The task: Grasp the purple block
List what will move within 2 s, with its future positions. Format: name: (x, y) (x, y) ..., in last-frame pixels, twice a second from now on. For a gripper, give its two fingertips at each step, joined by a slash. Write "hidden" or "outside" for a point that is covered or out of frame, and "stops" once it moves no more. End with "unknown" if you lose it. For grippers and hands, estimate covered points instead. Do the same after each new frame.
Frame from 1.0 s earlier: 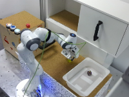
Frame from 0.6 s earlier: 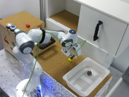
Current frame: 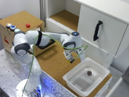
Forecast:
gripper: (82, 60)/(78, 55) (87, 69)/(84, 63) (91, 72)/(89, 66) (92, 74)/(90, 68) (91, 73)/(89, 69)

